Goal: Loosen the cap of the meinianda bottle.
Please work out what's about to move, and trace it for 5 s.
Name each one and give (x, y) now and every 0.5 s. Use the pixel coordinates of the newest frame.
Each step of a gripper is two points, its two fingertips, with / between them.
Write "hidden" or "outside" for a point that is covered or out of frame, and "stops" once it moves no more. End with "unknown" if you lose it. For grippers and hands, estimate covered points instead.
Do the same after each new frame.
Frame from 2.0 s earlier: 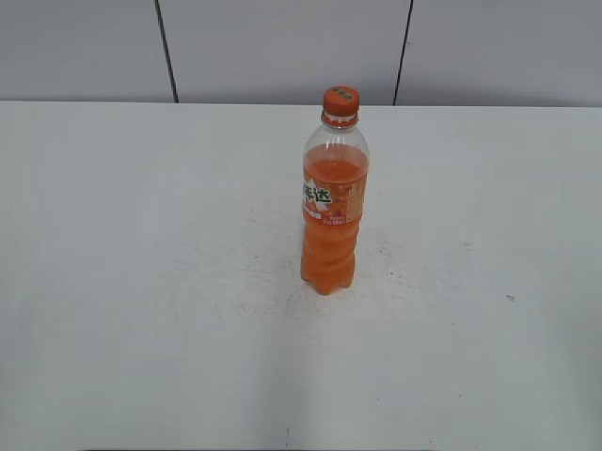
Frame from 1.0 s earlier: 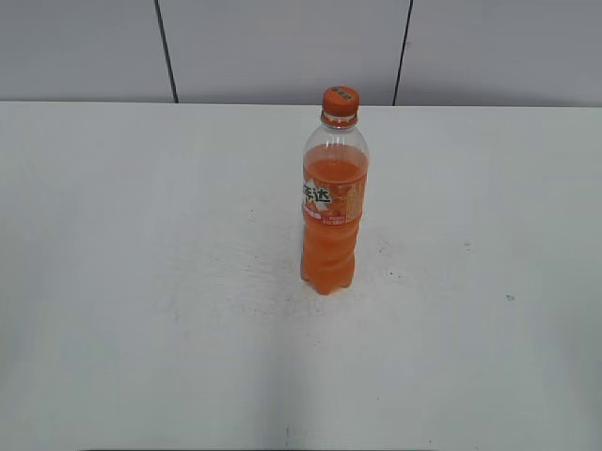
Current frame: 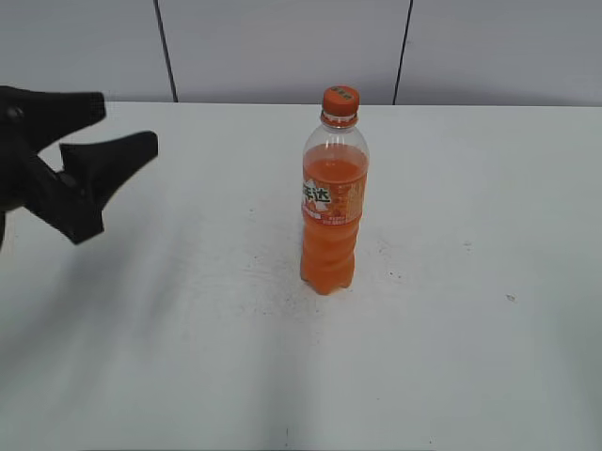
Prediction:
robot's left gripper: (108, 99)/(145, 128) (178, 163)/(197, 202) (267, 190)/(273, 234) (341, 202)/(344, 244) (358, 213)/(362, 249) (358, 212)/(362, 239) (358, 212)/(362, 239) (358, 212)/(362, 239) (358, 212)/(362, 239) (357, 207)/(363, 234) (357, 208)/(363, 234)
robot's right gripper: outside outside outside outside outside outside outside outside outside outside (486, 54)/(531, 66)

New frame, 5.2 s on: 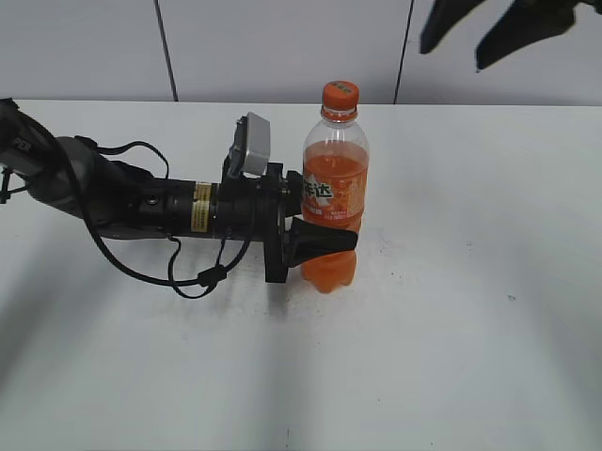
orange bottle cap: (340, 95) (340, 96) (340, 97) (340, 97) (341, 97) (341, 98) (340, 98) (340, 99) (340, 98) (388, 34) (512, 122)
robot's right gripper: (417, 50)/(461, 63) (317, 58)/(362, 70) (319, 85)/(363, 93) (317, 99)/(361, 106) (318, 99)/(360, 106) (322, 102)/(350, 103) (326, 112)/(341, 95) (333, 113)/(339, 92) (338, 111)/(337, 87) (357, 41)/(366, 18) (486, 131)/(510, 124)

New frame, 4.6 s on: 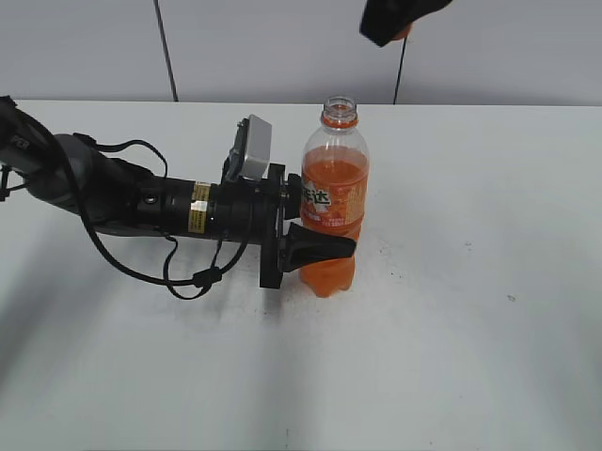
orange bottle cap: (395, 25) (517, 133) (560, 218) (549, 252) (535, 265) stops
robot's left gripper: (358, 216)/(361, 245) (358, 216)/(361, 245) (358, 217)/(361, 245) (358, 217)/(361, 245) (358, 217)/(361, 245) (358, 221)/(359, 264) (366, 152)/(368, 200) (370, 15)/(378, 73) outside (31, 116)/(91, 122) outside/(11, 192)
robot's right gripper: (375, 37)/(388, 15) (498, 146)/(522, 142) (554, 223)/(578, 224) (525, 263)/(547, 265) (511, 261)/(555, 267) (509, 253)/(553, 260) (512, 257)/(557, 265) (535, 179)/(583, 188) (570, 127)/outside (596, 151)/outside outside

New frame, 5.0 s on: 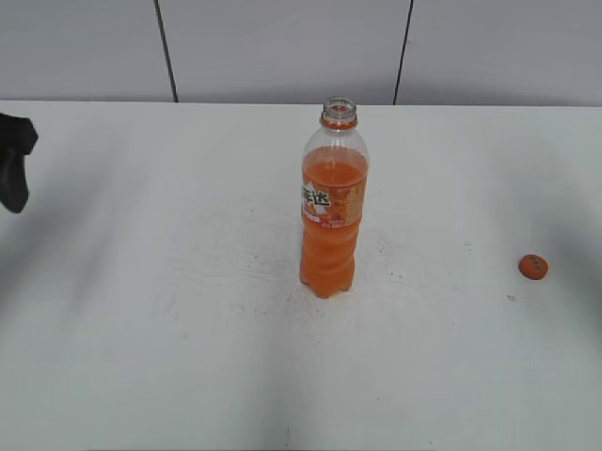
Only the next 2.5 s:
robot's left gripper: outside/(11, 192) outside outside stops

